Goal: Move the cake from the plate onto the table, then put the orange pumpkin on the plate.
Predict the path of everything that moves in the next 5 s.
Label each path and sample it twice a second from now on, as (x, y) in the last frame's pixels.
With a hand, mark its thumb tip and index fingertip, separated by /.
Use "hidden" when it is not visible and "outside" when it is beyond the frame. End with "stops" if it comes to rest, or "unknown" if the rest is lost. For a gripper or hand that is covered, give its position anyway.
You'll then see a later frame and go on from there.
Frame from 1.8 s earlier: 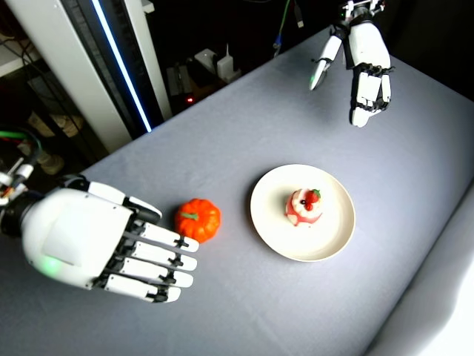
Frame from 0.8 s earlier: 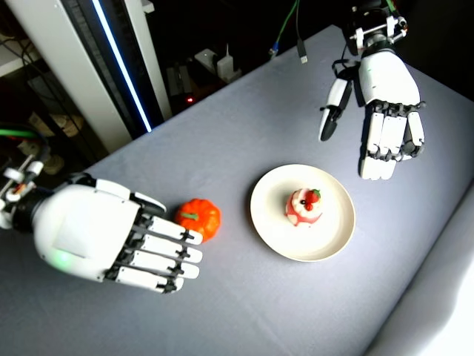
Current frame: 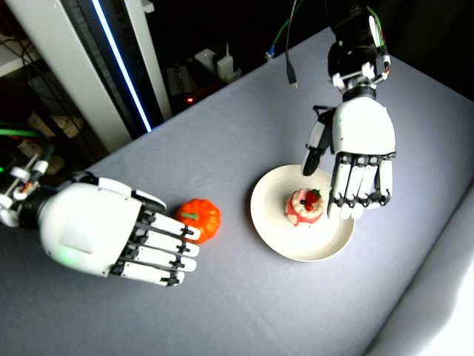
pink strawberry cake: (304, 208) (304, 209) (304, 211) (305, 211) (305, 211) (294, 211) (290, 213) stops
right robot hand: (306, 174)/(334, 217) (304, 190)/(326, 234) (298, 188)/(327, 240) (296, 192)/(330, 245) (300, 194)/(334, 243) (287, 194)/(309, 238) (288, 195)/(305, 237) (291, 191)/(309, 233) (290, 178)/(317, 224) (281, 186)/(305, 234) (274, 194)/(293, 241)

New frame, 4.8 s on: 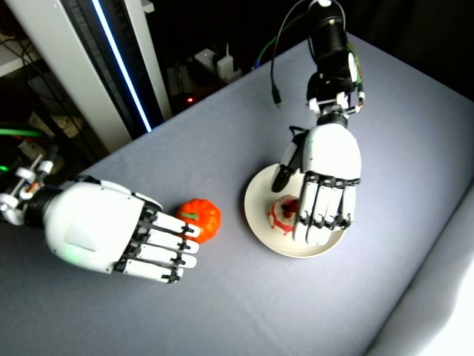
pink strawberry cake: (288, 214) (288, 212) (293, 200) (334, 160) (350, 136) (334, 147) (337, 156) stops
left robot hand: (161, 210)/(199, 231) (160, 210)/(198, 232) (160, 211)/(196, 234) (159, 211)/(196, 235) (161, 209)/(199, 233) (161, 209)/(199, 232) (161, 208)/(199, 232) (160, 203)/(203, 234) (164, 203)/(211, 236) (172, 206)/(220, 238) (180, 208)/(230, 240)
right robot hand: (276, 191)/(298, 240) (271, 200)/(285, 243) (276, 199)/(291, 221) (316, 168)/(342, 183) (330, 142)/(354, 155) (315, 149)/(334, 165) (321, 148)/(349, 174) (341, 122)/(398, 141) (347, 111)/(414, 126) (342, 112)/(408, 124) (337, 112)/(401, 122)

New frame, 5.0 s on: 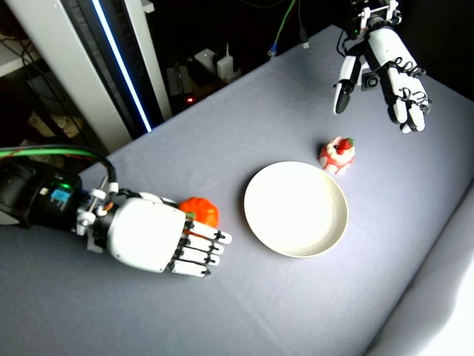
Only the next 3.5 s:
orange pumpkin: (196, 218) (204, 206) (225, 182) (246, 190) (267, 199) (280, 206) (282, 214) (282, 222)
left robot hand: (180, 208)/(230, 240) (190, 199)/(233, 225) (210, 173)/(253, 187) (229, 182)/(274, 197) (248, 191)/(294, 208) (260, 197)/(309, 217) (260, 199)/(324, 217) (259, 200)/(341, 209)

